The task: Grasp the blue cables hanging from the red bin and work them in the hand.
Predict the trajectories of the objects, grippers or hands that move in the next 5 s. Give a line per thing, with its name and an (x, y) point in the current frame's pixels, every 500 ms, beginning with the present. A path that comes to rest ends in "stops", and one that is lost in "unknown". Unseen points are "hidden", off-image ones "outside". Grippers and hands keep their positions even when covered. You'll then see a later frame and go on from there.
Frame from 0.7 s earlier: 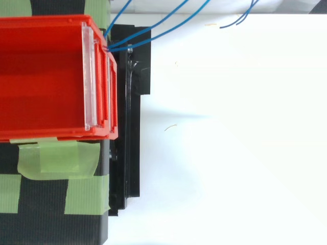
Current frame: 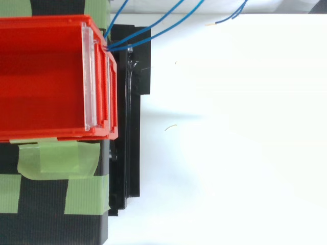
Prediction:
blue cables: (157, 26) (159, 26) (159, 26) (161, 27) (170, 31) (184, 37) (186, 39) (186, 39) (182, 36) (170, 29) (158, 22)

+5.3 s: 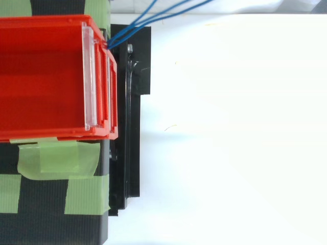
blue cables: (151, 18) (169, 64) (179, 96) (183, 117) stops
robot's hand: outside (321, 15) (281, 137) (264, 150) (262, 140) stops

